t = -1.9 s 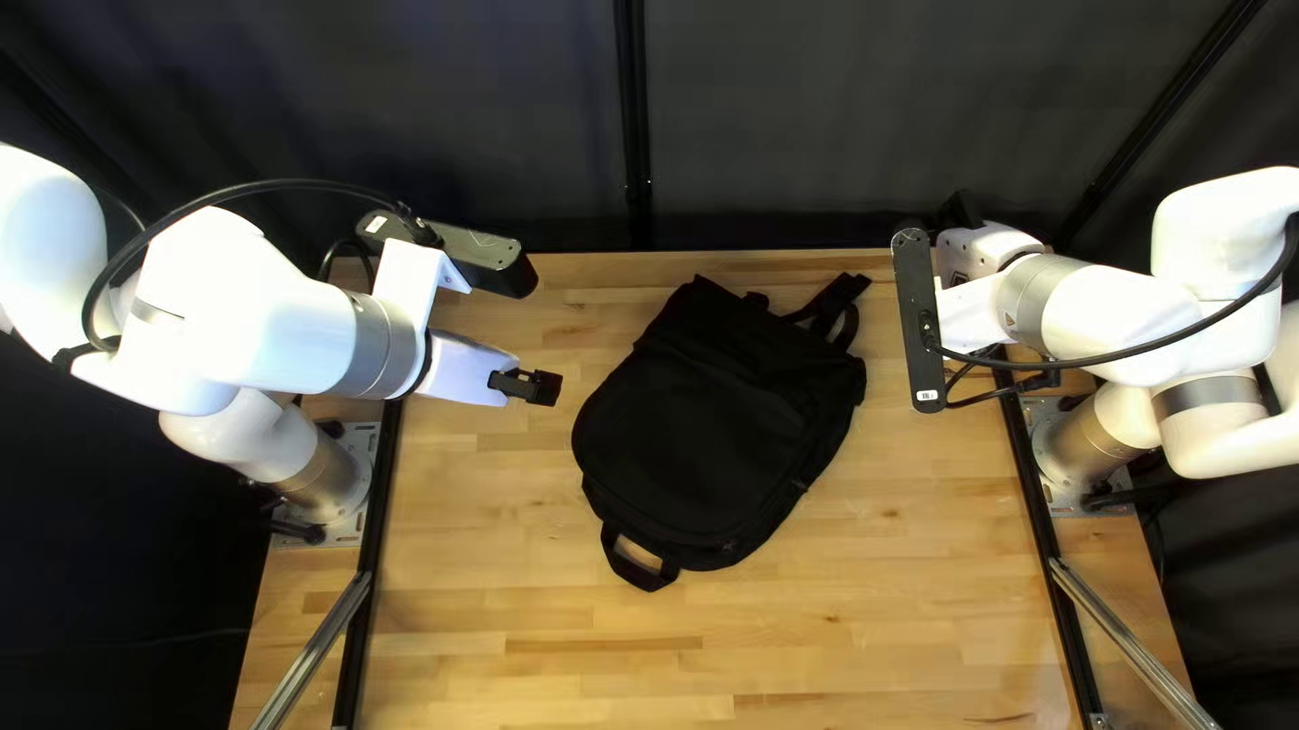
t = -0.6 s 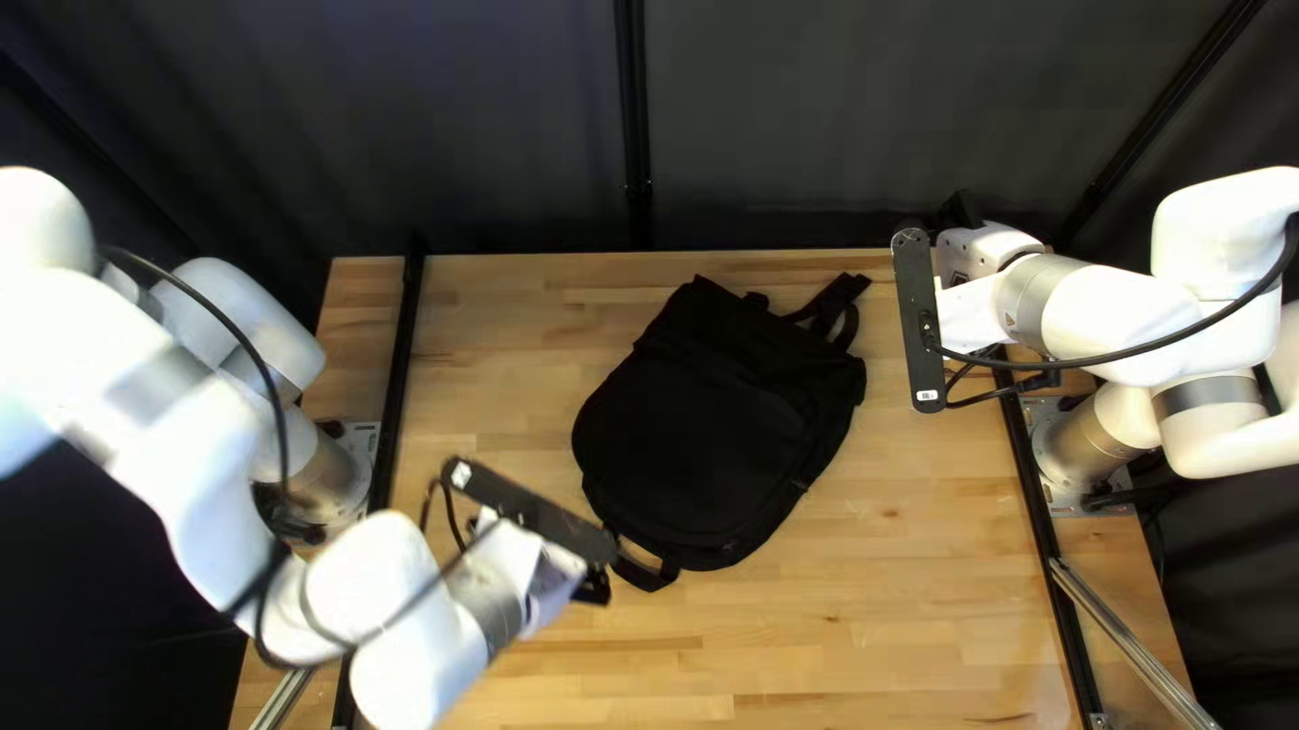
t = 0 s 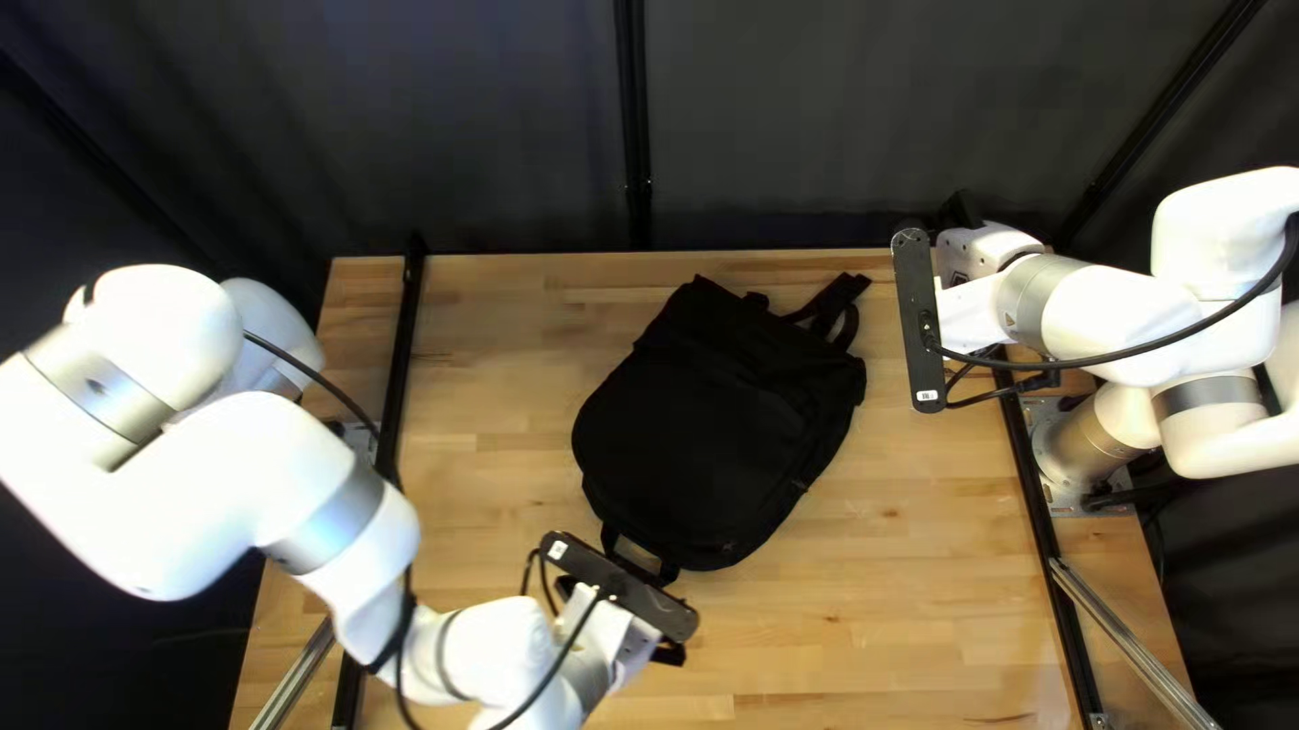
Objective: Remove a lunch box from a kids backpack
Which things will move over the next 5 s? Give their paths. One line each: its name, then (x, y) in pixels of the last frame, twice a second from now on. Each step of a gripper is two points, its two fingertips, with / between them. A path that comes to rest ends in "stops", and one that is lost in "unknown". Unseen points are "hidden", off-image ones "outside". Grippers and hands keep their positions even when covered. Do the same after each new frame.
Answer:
robot's left gripper: (608, 566)/(670, 604) (666, 560)/(725, 599) (684, 546)/(742, 584) (689, 540)/(746, 578) (692, 538)/(748, 579) (698, 543)/(753, 586) (709, 546)/(763, 590) (710, 541)/(761, 583) (738, 558)/(738, 558) (728, 554)/(728, 554) (724, 558)/(724, 558)
robot's right gripper: (931, 298)/(921, 221) (931, 298)/(921, 221) (931, 298)/(921, 221) (931, 298)/(921, 221) (931, 298)/(921, 221) (931, 298)/(921, 221) (931, 298)/(921, 221) (931, 298)/(921, 221) (931, 298)/(921, 221) (931, 298)/(921, 221) (906, 361)/(895, 289)

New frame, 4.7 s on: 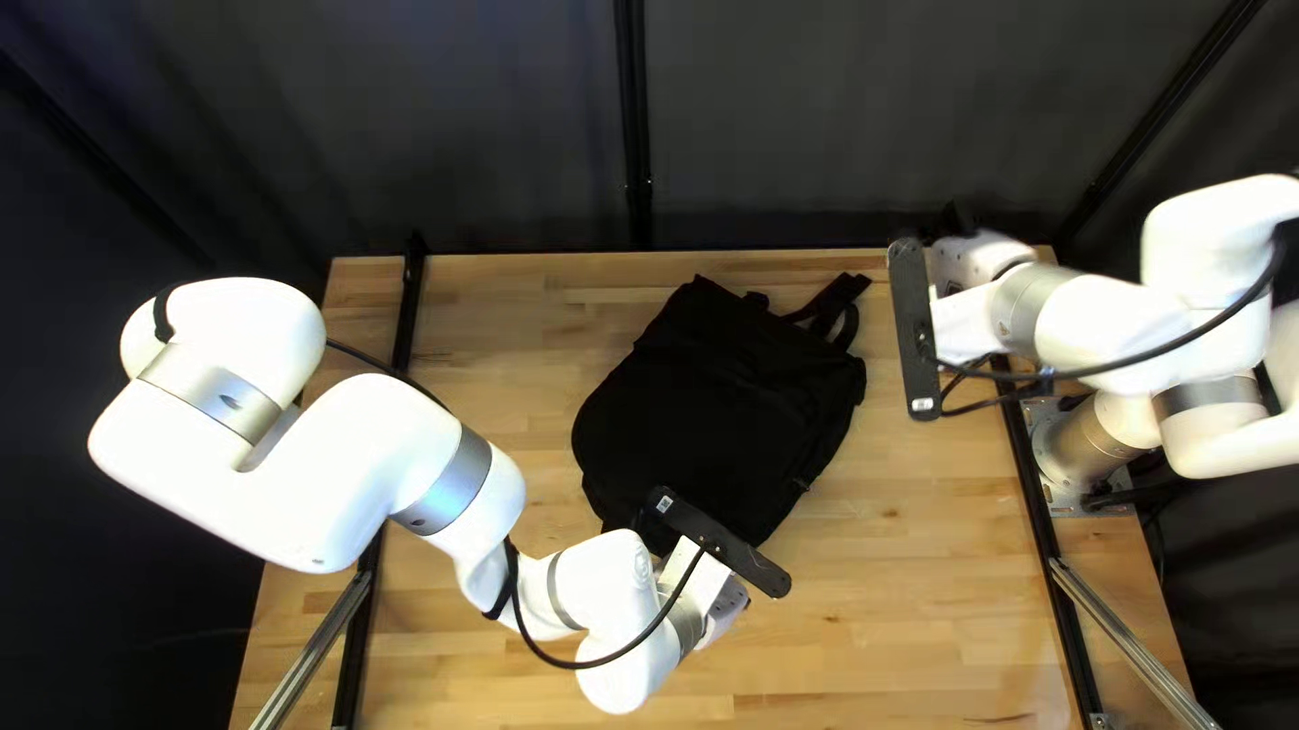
robot's left gripper: (725, 556)/(725, 556) (724, 559)/(724, 559) (726, 562)/(726, 562) (725, 563)/(725, 563) (722, 562)/(722, 562) (719, 562)/(719, 562) (718, 563)/(718, 563) (715, 560)/(715, 560) (712, 559)/(712, 559) (703, 552)/(703, 552) (695, 546)/(695, 546)
robot's right gripper: (925, 307)/(914, 232) (897, 414)/(884, 344) (872, 484)/(855, 418) (843, 496)/(819, 439) (839, 494)/(811, 441) (837, 503)/(810, 449) (811, 498)/(781, 447) (781, 473)/(781, 473) (790, 476)/(790, 476) stops

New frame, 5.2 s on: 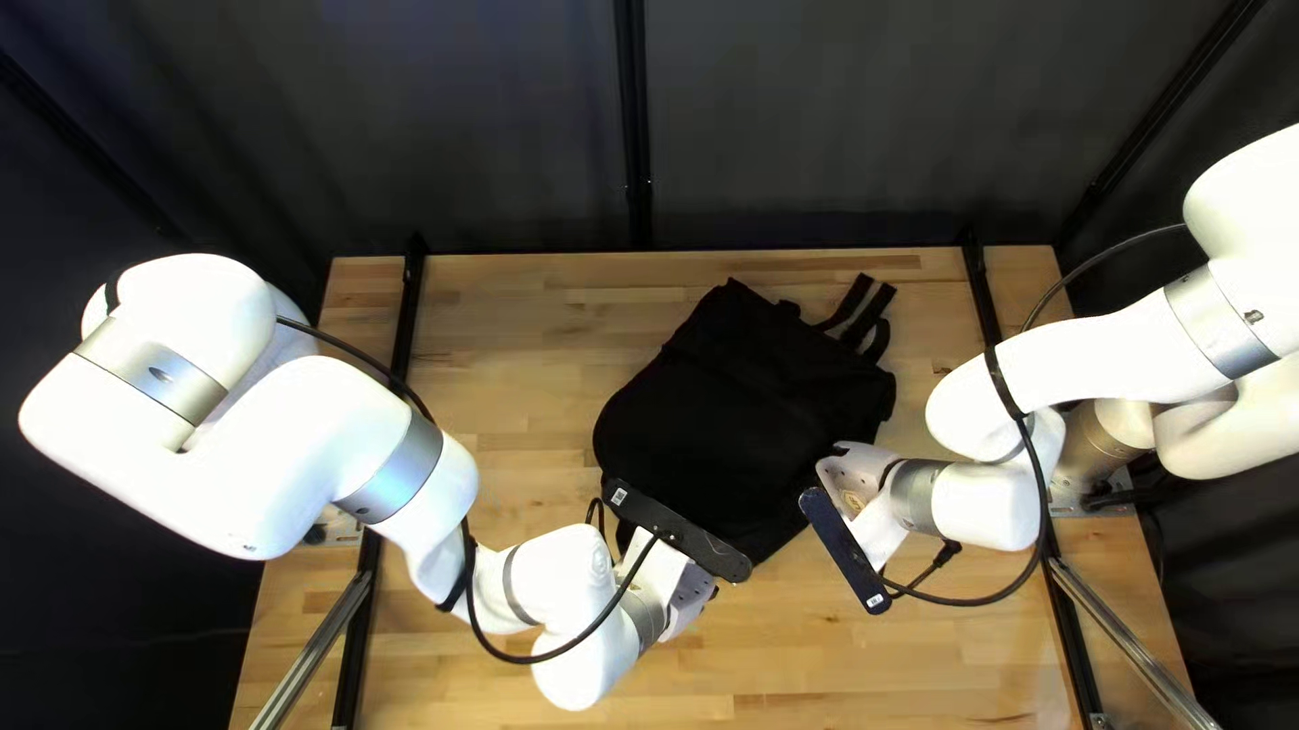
robot's left gripper: (693, 546)/(693, 546) (677, 538)/(677, 538) (660, 521)/(660, 521) (639, 505)/(639, 505) (616, 495)/(616, 495) (599, 480)/(599, 480) (580, 457)/(580, 457) (576, 434)/(576, 434) (590, 414)/(590, 414) (586, 396)/(586, 396) (590, 381)/(590, 381)

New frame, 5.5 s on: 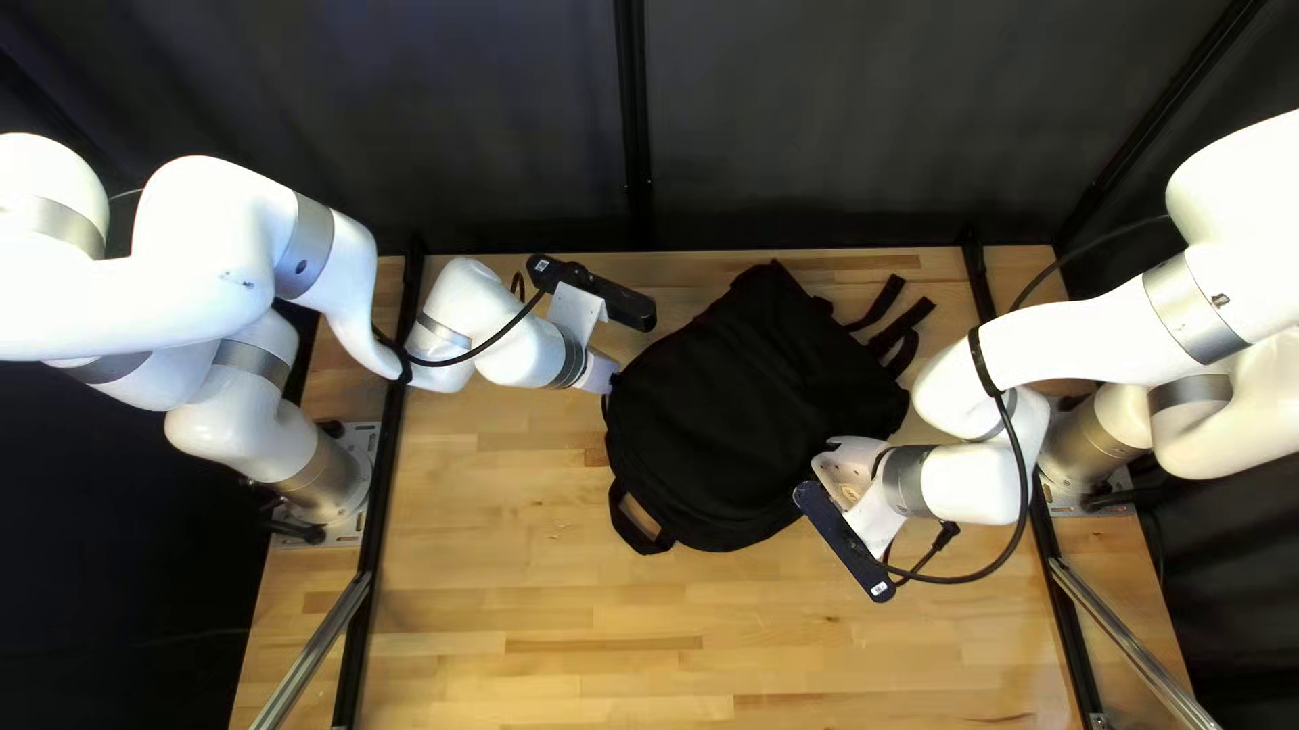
black backpack: (751, 408) (748, 406) (747, 405) (745, 404) (733, 413) (718, 424) (727, 412) (729, 397) stops
robot's left gripper: (597, 368)/(597, 368) (604, 356)/(604, 356) (616, 347)/(616, 347) (624, 339)/(626, 340) (575, 350)/(630, 377) (537, 397)/(590, 428) (529, 408)/(584, 443) (555, 456)/(608, 497) (565, 446)/(616, 487) (574, 425)/(626, 465) (598, 422)/(648, 466)
robot's right gripper: (801, 476)/(801, 476) (798, 475)/(798, 475) (792, 475)/(792, 475) (790, 474)/(790, 474) (788, 471)/(788, 471) (788, 449)/(788, 449) (809, 421)/(809, 421) (808, 401)/(808, 401) stops

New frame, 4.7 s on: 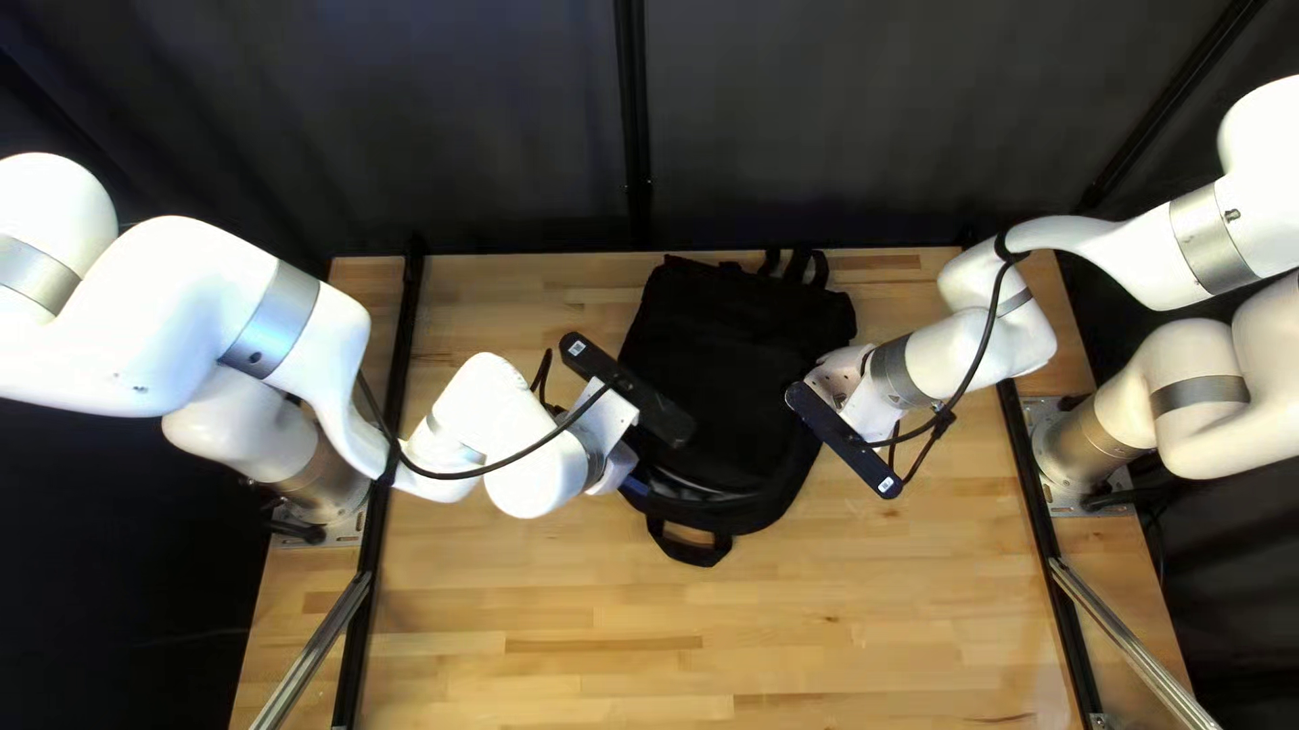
black backpack: (727, 393) (727, 394) (725, 398) (722, 409) (714, 429) stops
robot's left gripper: (581, 420)/(634, 461) (604, 418)/(653, 463) (635, 437)/(635, 437) (630, 448)/(630, 448) (638, 466)/(638, 466) (642, 458)/(642, 458) (643, 438)/(643, 438) (644, 428)/(644, 428) (646, 427)/(646, 427) (642, 428)/(642, 428) (626, 434)/(626, 434)
robot's right gripper: (800, 405)/(800, 405) (801, 403)/(801, 403) (813, 410)/(792, 390) (849, 408)/(803, 364) (847, 447)/(799, 401) (842, 512)/(793, 468) (820, 541)/(770, 499) (771, 560)/(726, 516) (751, 576)/(719, 528) (746, 572)/(716, 521) (739, 571)/(714, 515)

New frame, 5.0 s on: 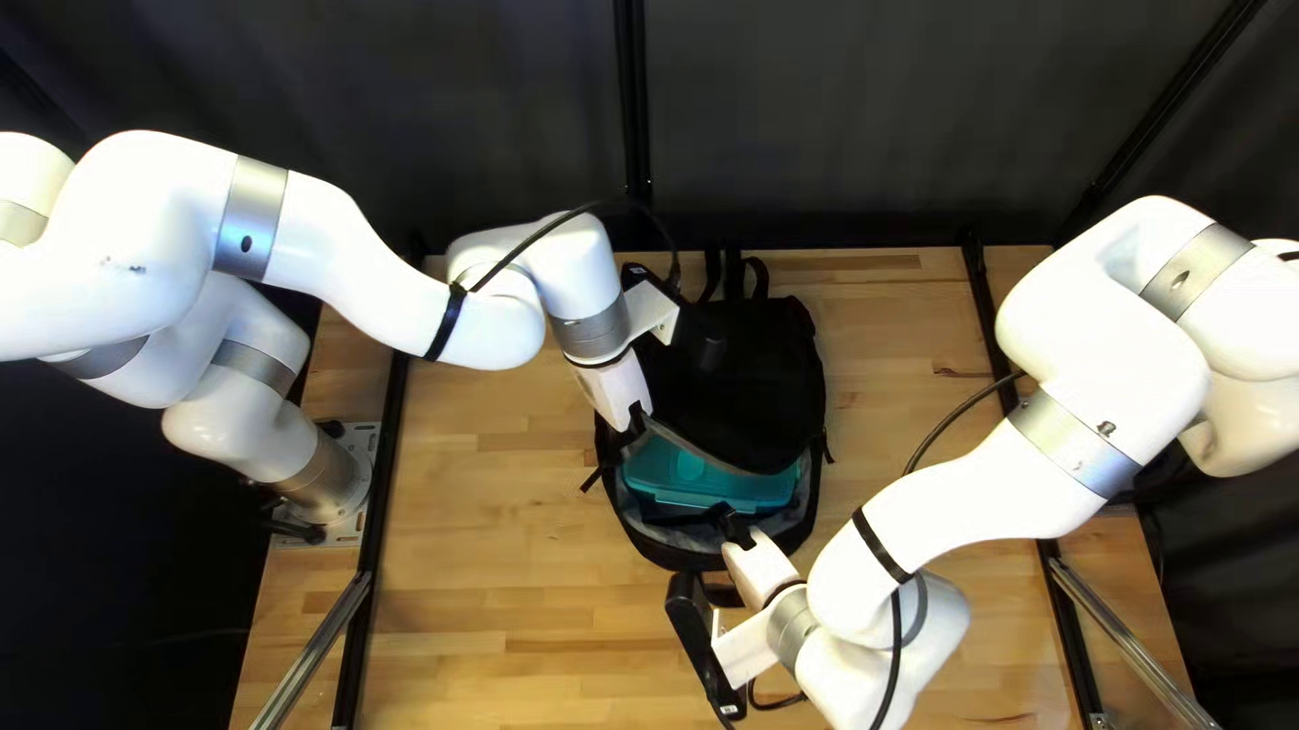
teal lunch box: (712, 460) (712, 460) (712, 460) (712, 460) (705, 453) (710, 458) (714, 458) (716, 465) (722, 478) (731, 492) (753, 499)
robot's right gripper: (739, 571)/(714, 515) (736, 546)/(712, 490) (733, 535)/(708, 481) (712, 504)/(712, 504) (712, 502)/(712, 502) (720, 501)/(720, 501) (727, 482)/(727, 482) (722, 479)/(722, 479) (730, 485)/(730, 485) (741, 504)/(741, 504) (766, 508)/(766, 508)

